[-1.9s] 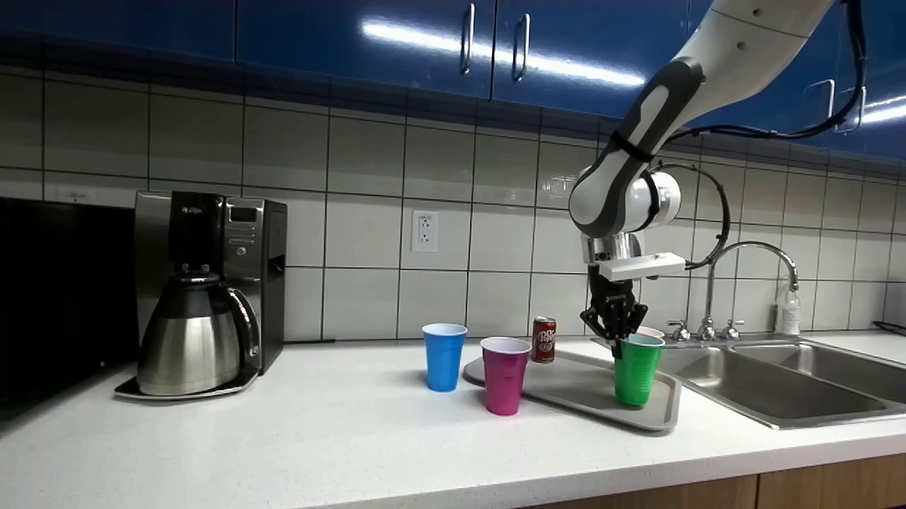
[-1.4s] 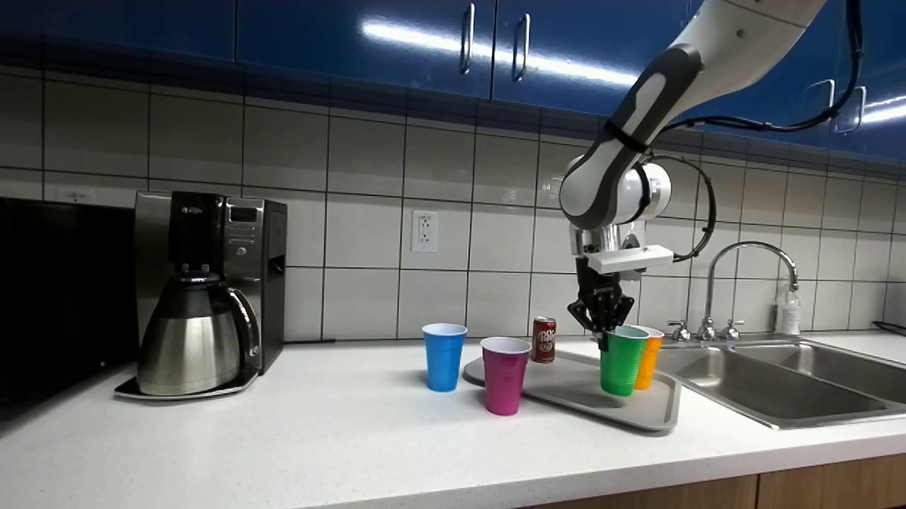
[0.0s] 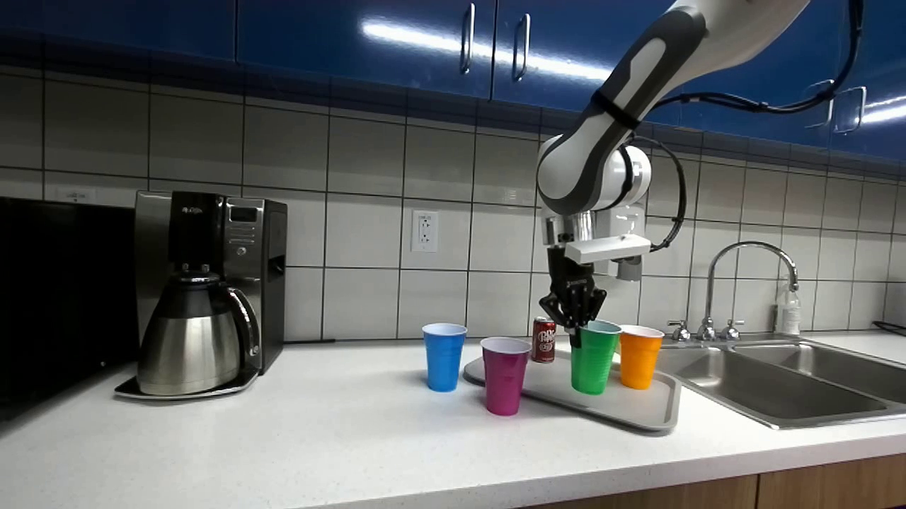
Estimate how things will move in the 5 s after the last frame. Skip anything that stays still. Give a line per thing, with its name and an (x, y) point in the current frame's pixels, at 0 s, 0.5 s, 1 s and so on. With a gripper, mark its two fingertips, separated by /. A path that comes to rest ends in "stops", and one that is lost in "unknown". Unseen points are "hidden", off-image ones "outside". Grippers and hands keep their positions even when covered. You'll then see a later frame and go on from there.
green plastic cup: (593, 356) (584, 361) (576, 365) (572, 371) (569, 379) (567, 386) stops
gripper: (578, 346)/(577, 346) (568, 349)/(567, 350) (560, 352)/(559, 353) (555, 359)/(554, 359) (553, 365)/(552, 366) (553, 371)/(552, 371) (562, 366)/(541, 374) (568, 354)/(531, 368) (563, 341)/(526, 352) (563, 326)/(525, 335) (573, 316)/(535, 323)

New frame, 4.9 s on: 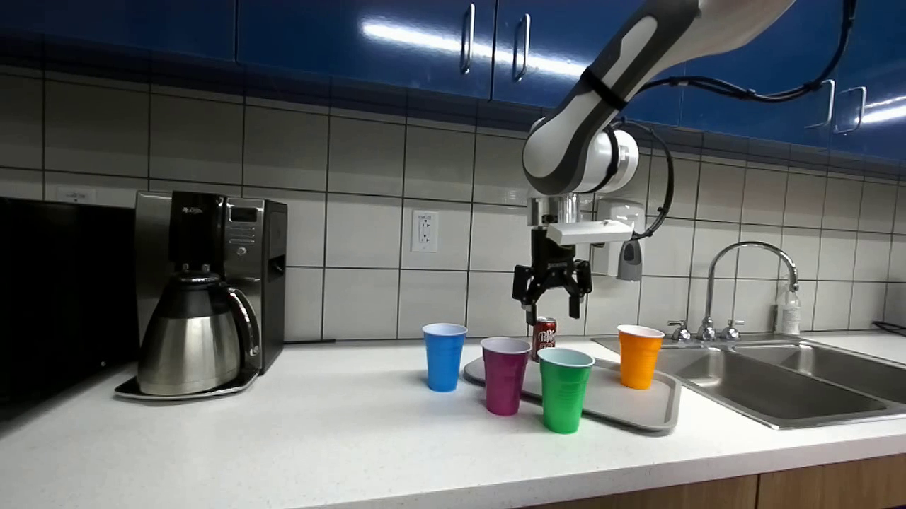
gripper: (571, 317)/(534, 325) (581, 311)/(543, 318) (589, 313)/(552, 319) (597, 312)/(560, 318) (607, 314)/(570, 319) (618, 318)/(581, 323) (628, 323)/(591, 328) (636, 329)/(598, 335) (638, 340)/(606, 345) (626, 346)/(616, 348) (621, 345)/(620, 345)

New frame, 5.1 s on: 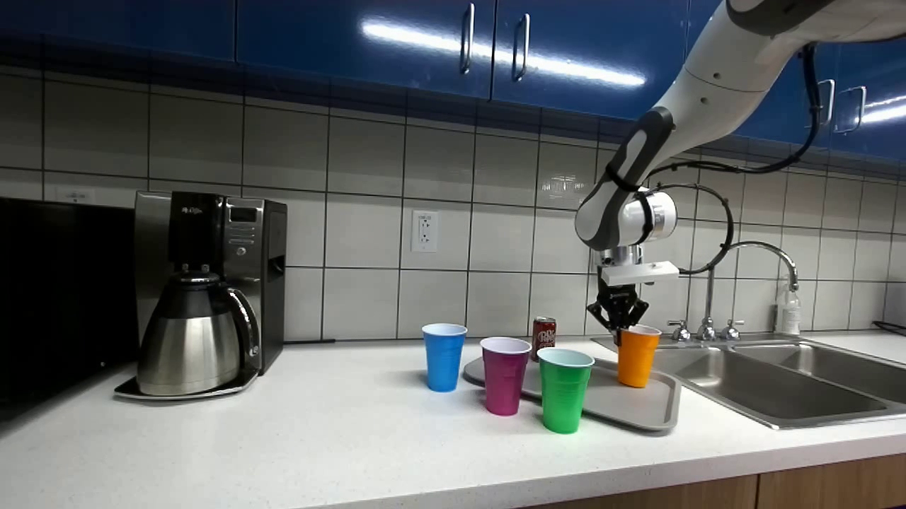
orange plastic cup: (637, 355) (633, 348) (630, 339) (628, 332) (625, 330) (620, 333) (616, 335) stops
gripper: (620, 344)/(620, 344) (617, 337)/(617, 337) (614, 327)/(613, 328) (612, 322)/(612, 322) (610, 320)/(609, 320) (605, 323)/(604, 323) (603, 328)/(601, 328) (609, 322)/(591, 326) (615, 313)/(583, 319) (609, 304)/(577, 309) (601, 299)/(568, 304)

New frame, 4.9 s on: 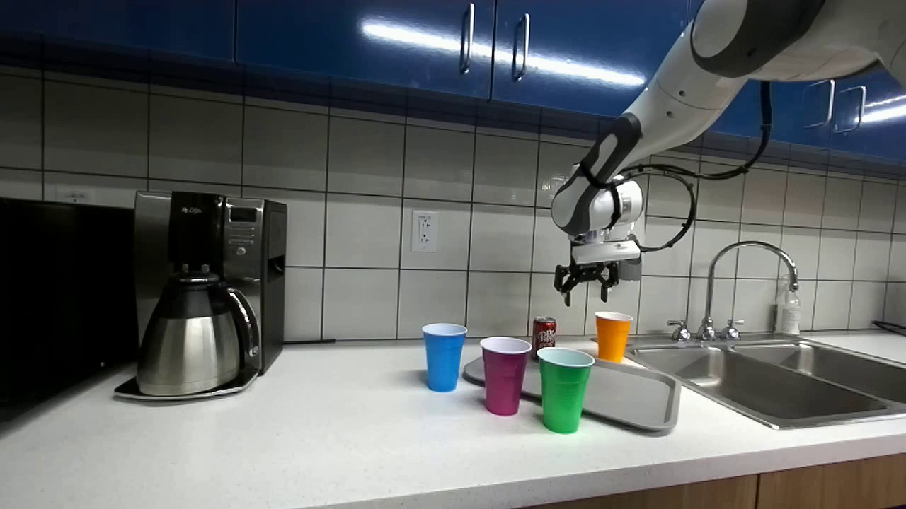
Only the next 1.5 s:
gripper: (603, 300)/(570, 305) (600, 292)/(565, 297) (601, 282)/(565, 288) (599, 274)/(560, 279)

